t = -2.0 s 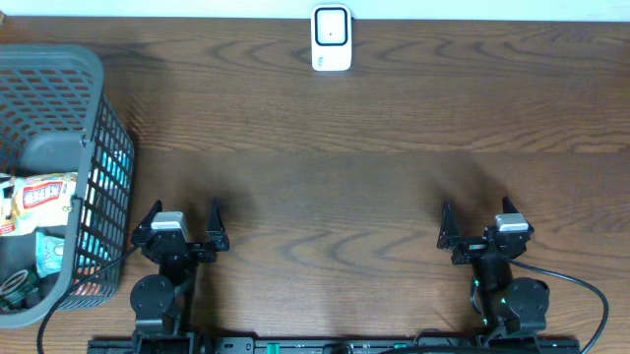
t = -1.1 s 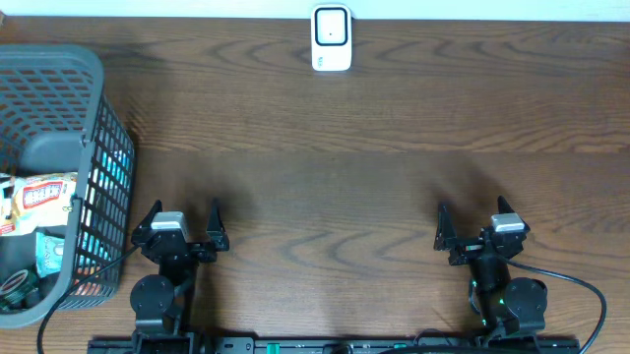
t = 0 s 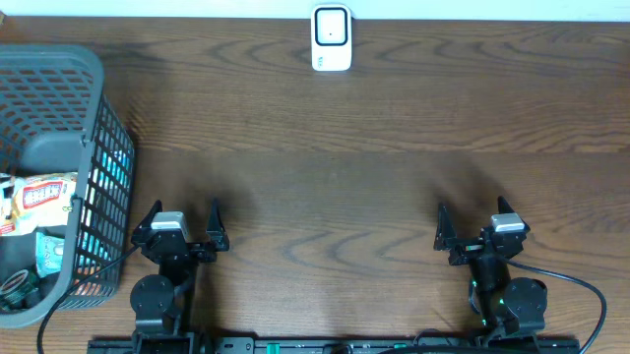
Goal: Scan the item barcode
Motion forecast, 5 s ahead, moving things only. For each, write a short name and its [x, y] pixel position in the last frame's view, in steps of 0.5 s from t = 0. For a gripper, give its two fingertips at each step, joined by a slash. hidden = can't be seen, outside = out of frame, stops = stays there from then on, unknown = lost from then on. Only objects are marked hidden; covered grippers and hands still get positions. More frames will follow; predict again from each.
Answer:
robot's left gripper: [163, 203]/[215, 201] [163, 203]/[215, 201] [163, 203]/[215, 201] [163, 201]/[215, 200] [208, 189]/[255, 224] [192, 170]/[247, 218] [186, 110]/[240, 120] [71, 68]/[145, 70] outside/[56, 68] outside/[10, 86] outside/[6, 120]

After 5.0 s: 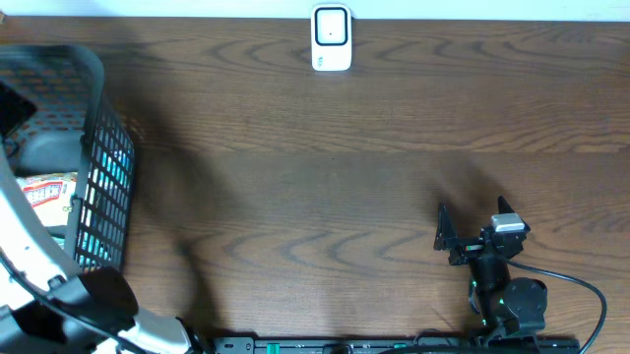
yellow and white snack bag: [35, 204] [35, 204] [35, 204] [35, 204] [35, 204] [35, 204] [35, 204] [39, 205] [39, 205] [32, 168] [24, 132]
robot's left gripper: outside/[6, 120] [3, 195]/[40, 153] [45, 210]/[77, 173] [45, 221]/[77, 186] [49, 221]/[80, 185] [11, 204]/[41, 157] [46, 223]/[74, 182] [62, 229]/[85, 192] [74, 216]/[78, 209] [49, 195]/[49, 193] outside

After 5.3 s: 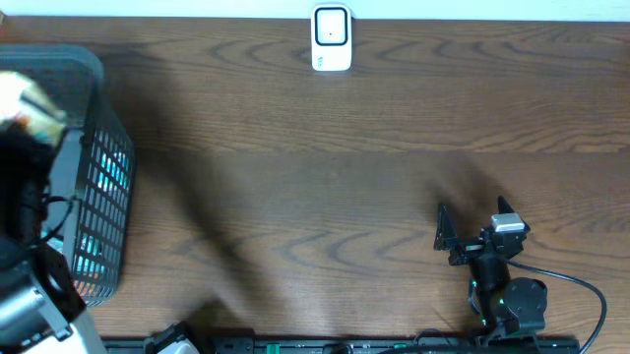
yellow and white snack bag: [20, 110] [195, 67] [354, 112] [385, 143] stops
robot's left gripper: [17, 123]/[18, 121] [228, 91]/[230, 90] [349, 139]/[350, 139] [366, 150]/[380, 150] [350, 116]/[374, 113] [189, 102]/[222, 92] [26, 164]/[58, 129] outside/[18, 124] [8, 241]/[35, 192] [39, 257]/[59, 213] [57, 263]/[77, 228]

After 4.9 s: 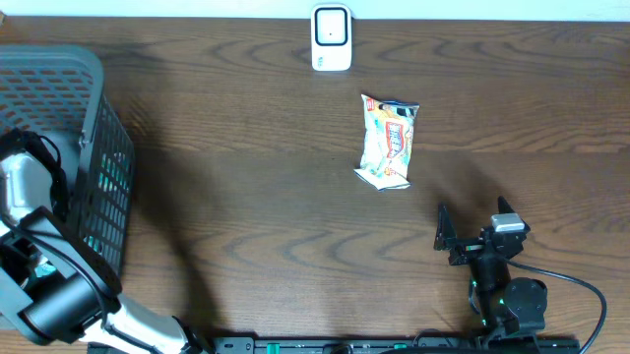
teal packet: [65, 253] [65, 253] hidden [33, 177] [37, 120] [219, 104] [303, 122] [341, 137] stops
robot's left gripper: [53, 263]/[74, 224] [64, 263]/[77, 243] [72, 261]/[74, 259] [9, 172]/[10, 167] [36, 113]/[38, 108] [230, 93]/[234, 92] [320, 121]/[323, 121] [330, 133]/[354, 132] [298, 86]/[330, 84] [46, 139]/[95, 104] outside/[30, 176]

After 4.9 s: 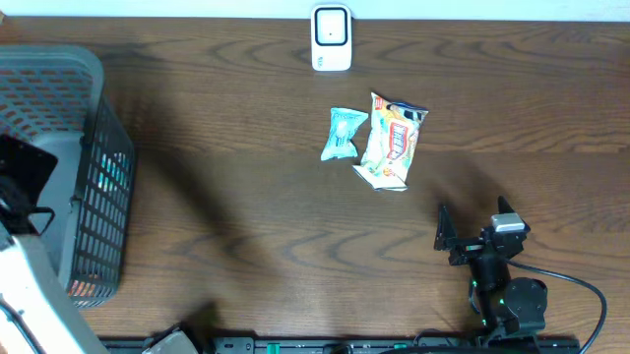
small orange and white packet: [81, 287] hidden hidden hidden hidden hidden [51, 234] [6, 175] [123, 117] [270, 118] hidden
robot's left gripper: outside/[26, 162] [19, 270]/[44, 216] [59, 293]/[83, 246] [71, 292]/[89, 249] [74, 290]/[90, 251] [79, 285]/[81, 281] [66, 247]/[66, 245] outside [128, 119]/[130, 118] [272, 121]/[274, 121] [327, 138]/[329, 138]

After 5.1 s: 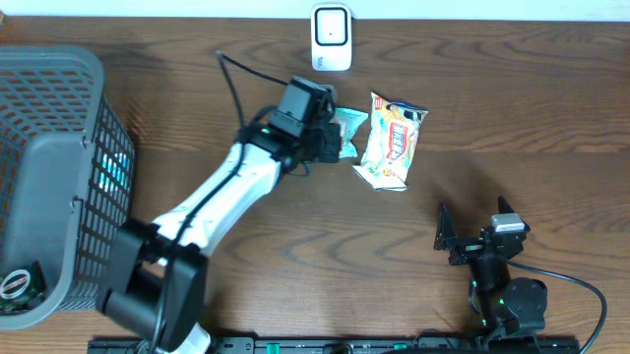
robot's left gripper: [335, 140]/[337, 140] [343, 132]/[367, 136] [339, 123]/[368, 127] [211, 102]/[260, 99] [15, 215]/[70, 165] outside outside [2, 296]/[14, 247] [6, 307]/[16, 261] [4, 302]/[8, 255] [5, 300]/[8, 257]

